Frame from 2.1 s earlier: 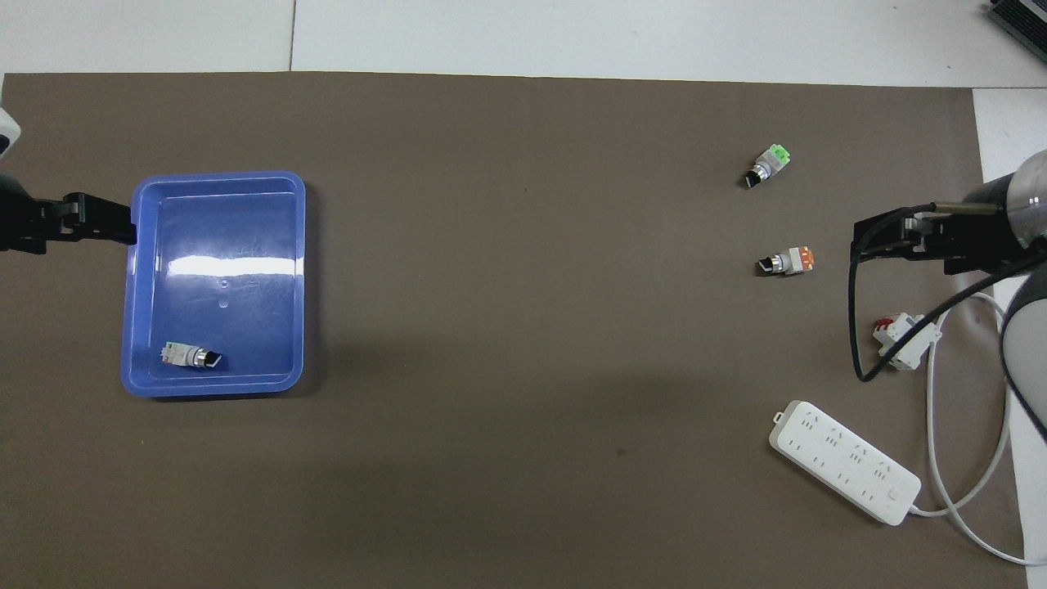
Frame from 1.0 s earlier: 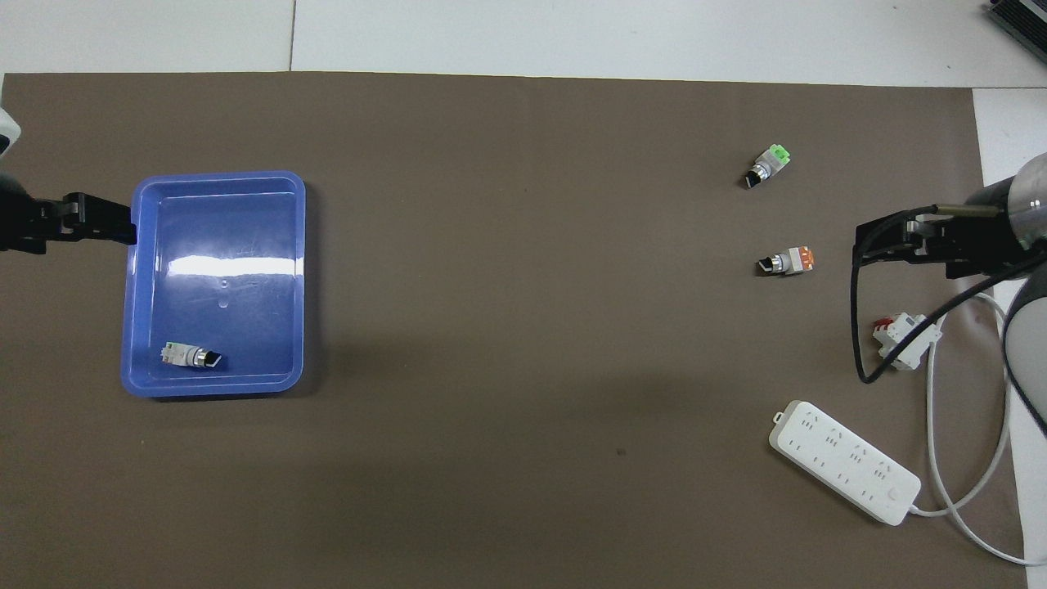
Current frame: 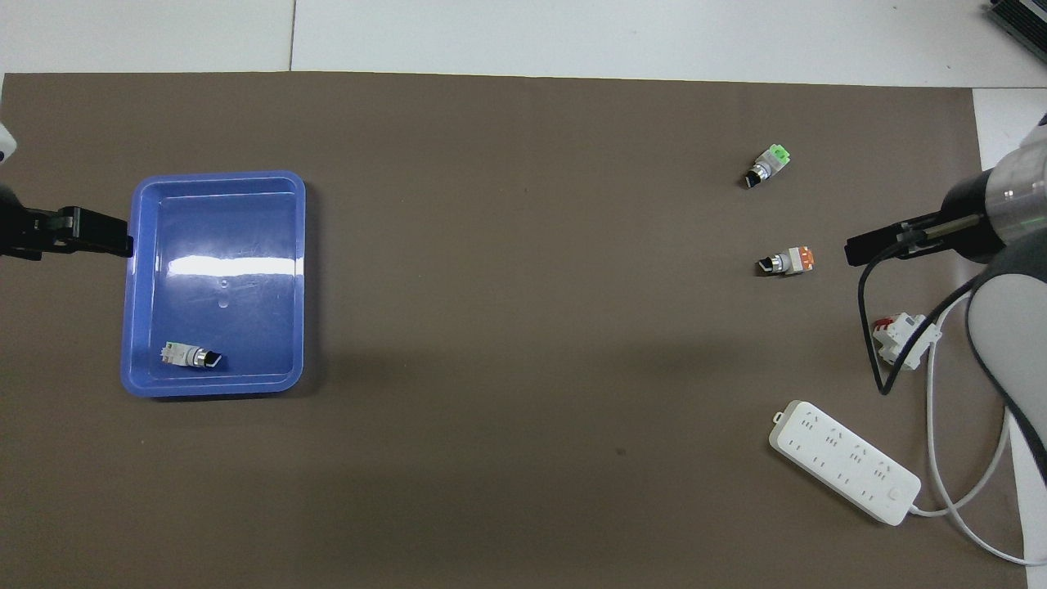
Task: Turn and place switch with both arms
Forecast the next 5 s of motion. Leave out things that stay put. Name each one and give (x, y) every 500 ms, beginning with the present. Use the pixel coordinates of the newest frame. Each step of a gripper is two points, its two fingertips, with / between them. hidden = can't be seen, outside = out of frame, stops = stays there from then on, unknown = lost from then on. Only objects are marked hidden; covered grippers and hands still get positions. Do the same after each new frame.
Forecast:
grey rotary switch with orange and green contact block: (785, 262) (785, 262) (785, 262) (785, 262) (785, 262) (786, 262) (783, 265) (743, 270) (669, 281) (590, 303) (514, 329)
robot's left gripper: (123, 245)/(36, 249) (123, 253)/(36, 250) (116, 253)/(29, 251) (108, 255)/(22, 254) (112, 266)/(27, 265) (111, 271)/(26, 271) (114, 274)/(29, 274) (119, 273)/(36, 273) (199, 263)/(145, 276) (319, 254)/(290, 281) (422, 279)/(402, 301)
robot's right gripper: (931, 236)/(852, 253) (894, 220)/(843, 270) (854, 198)/(844, 264) (814, 189)/(835, 250) (785, 214)/(814, 265) (790, 243)/(817, 292) (794, 259)/(805, 287) (763, 256)/(770, 282) (693, 267)/(701, 296) (581, 293)/(589, 325) (529, 318)/(535, 352)

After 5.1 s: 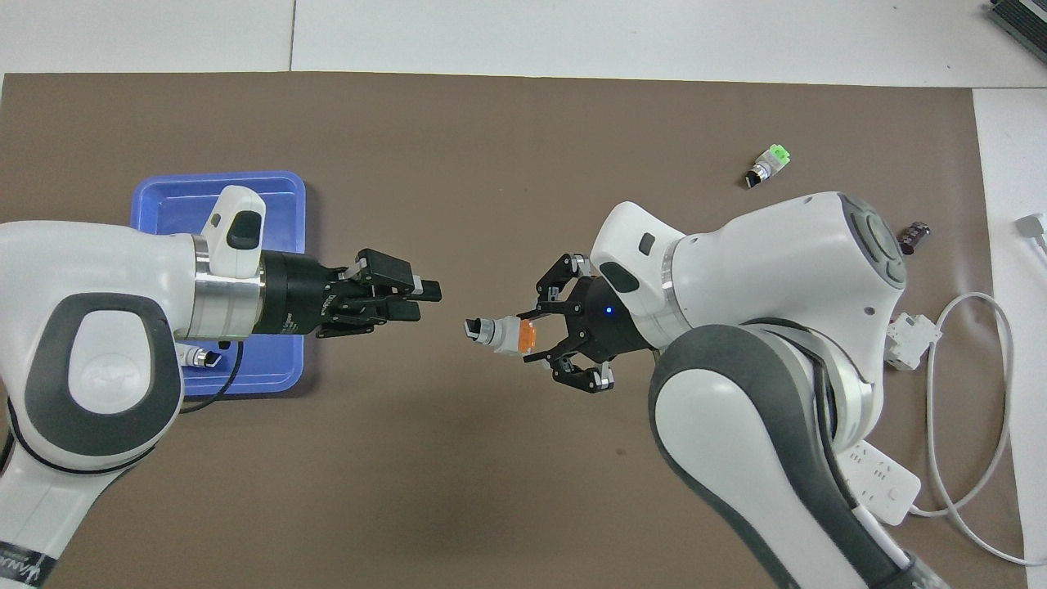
grey rotary switch with orange and green contact block: (501, 334) (489, 342) (485, 345) (484, 345) (484, 344) (486, 343) (487, 342) (486, 342) (486, 342) (467, 339) (415, 308)
robot's left gripper: (436, 288)/(417, 307) (441, 311)/(431, 324) (440, 313)/(432, 325) (449, 320)/(441, 332) (454, 324)/(448, 334) (454, 326)/(451, 331) (458, 323)/(454, 327) (457, 325)/(453, 326) (457, 326)/(453, 324) (437, 323)/(433, 319) (413, 306)/(408, 302)
robot's right gripper: (522, 320)/(529, 355) (512, 327)/(518, 363) (508, 330)/(514, 366) (508, 330)/(513, 366) (508, 330)/(513, 366) (510, 330)/(514, 367) (512, 329)/(516, 365) (511, 330)/(515, 367) (511, 330)/(515, 366) (502, 328)/(505, 365) (509, 350)/(509, 351)

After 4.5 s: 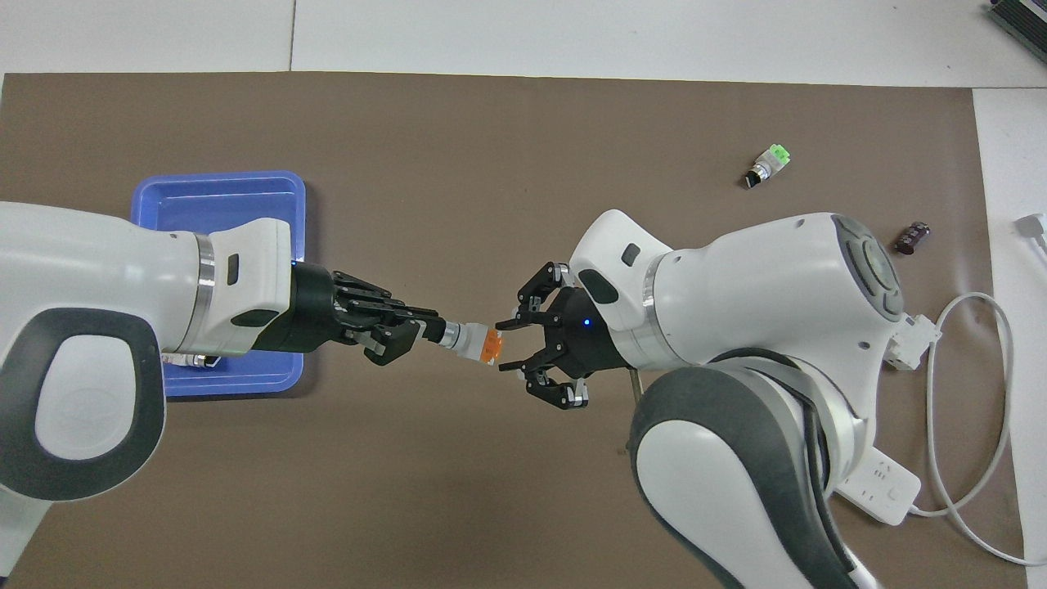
grey rotary switch with orange and green contact block: (466, 339) (415, 308) (335, 283) (210, 286) (208, 304) (255, 293) stops
robot's left gripper: (436, 323)/(432, 318) (412, 306)/(408, 302) (308, 265)/(302, 262) (171, 284)/(164, 282) (180, 300)/(168, 299) (187, 256)/(119, 257) (149, 230)/(72, 234) (120, 223)/(36, 228) stops
robot's right gripper: (502, 328)/(505, 365) (509, 350)/(509, 351) (534, 310)/(540, 366) (616, 239)/(619, 322) (679, 227)/(662, 305) (724, 227)/(671, 285) (768, 239)/(692, 264) (822, 251)/(738, 251) (876, 247)/(790, 239) (898, 258)/(812, 245) (943, 269)/(855, 250)

